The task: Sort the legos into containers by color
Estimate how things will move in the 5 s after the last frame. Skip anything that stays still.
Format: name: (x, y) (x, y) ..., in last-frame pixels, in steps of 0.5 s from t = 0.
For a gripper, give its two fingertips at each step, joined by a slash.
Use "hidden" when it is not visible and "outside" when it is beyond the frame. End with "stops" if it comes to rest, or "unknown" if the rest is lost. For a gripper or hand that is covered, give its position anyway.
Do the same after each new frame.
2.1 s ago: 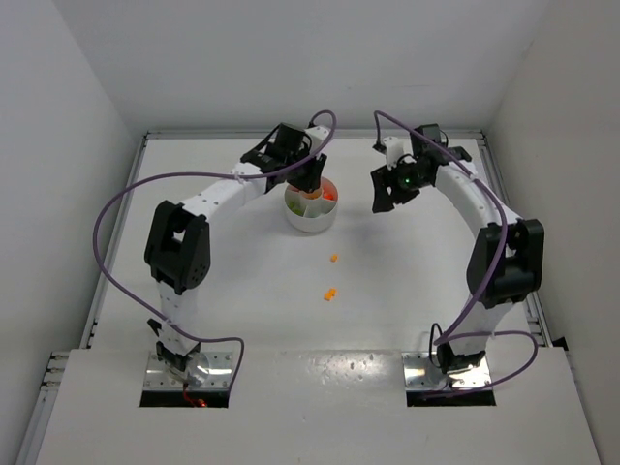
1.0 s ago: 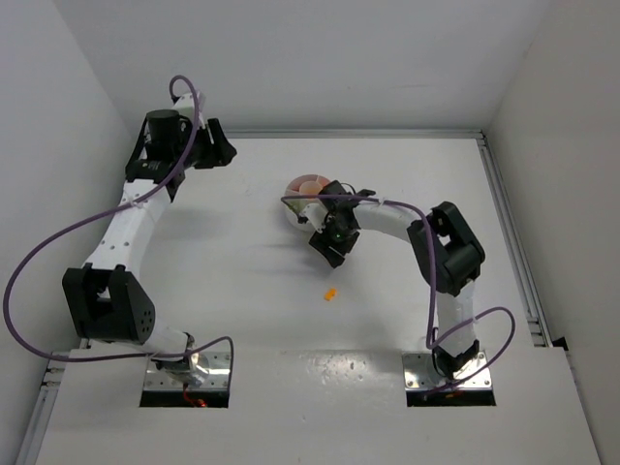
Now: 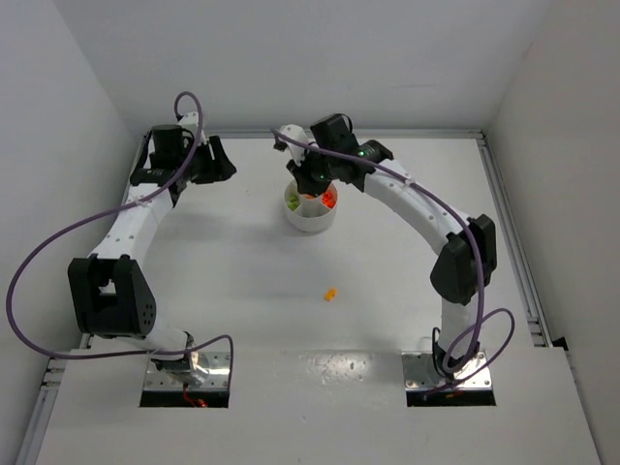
small orange lego: (327, 296) (327, 296) (327, 296) (327, 296) hidden (321, 302) (315, 306) (315, 306) hidden hidden hidden
robot's left gripper: (218, 170)/(236, 168) (228, 176)/(246, 176) (244, 191)/(261, 194) (312, 265)/(323, 281) (325, 292)/(334, 307) (329, 293)/(336, 303) (322, 289)/(329, 302) (302, 294)/(310, 308) (305, 305)/(312, 319) (311, 304)/(318, 319) (317, 308)/(320, 317)
robot's right gripper: (301, 189)/(304, 185) (307, 186)/(309, 182) (307, 187)/(317, 176) (387, 179)/(400, 173) (390, 187)/(402, 181) stops

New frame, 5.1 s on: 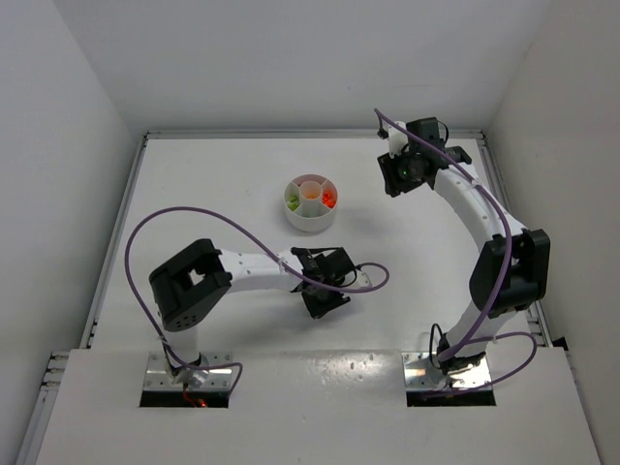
robot's left gripper: (317, 308)/(321, 317) (321, 309)/(323, 315) (324, 276)/(326, 282) (326, 185)/(331, 189) (320, 180)/(325, 183) (315, 178)/(320, 181) (304, 181)/(318, 188) (242, 129)/(268, 131) (225, 148)/(250, 149) stops
robot's right gripper: (388, 190)/(400, 184) (388, 190)/(400, 184) (385, 204)/(396, 198) (380, 225)/(390, 220) (380, 232)/(389, 226) (374, 236)/(383, 229) (364, 244)/(372, 235) (341, 273)/(347, 254) (338, 285)/(340, 271) (334, 289)/(336, 276) (334, 292)/(335, 279)

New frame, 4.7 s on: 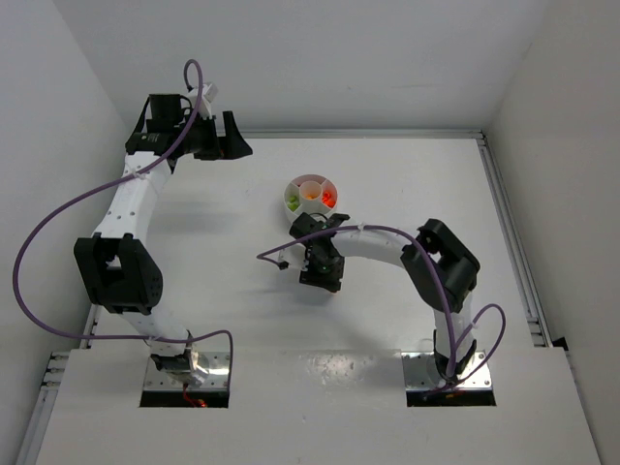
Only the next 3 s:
small orange lego: (333, 289) hidden hidden hidden hidden hidden (309, 196)
robot's left gripper: (226, 151)/(251, 150) (226, 151)/(251, 150) (225, 151)/(251, 150) (223, 154)/(249, 153) (211, 156)/(238, 154) stops
robot's right gripper: (333, 290)/(335, 276) (333, 293)/(335, 281) (333, 289)/(334, 286) (300, 215)/(302, 211) (309, 189)/(311, 186) (312, 182)/(314, 180) (309, 189)/(318, 179)

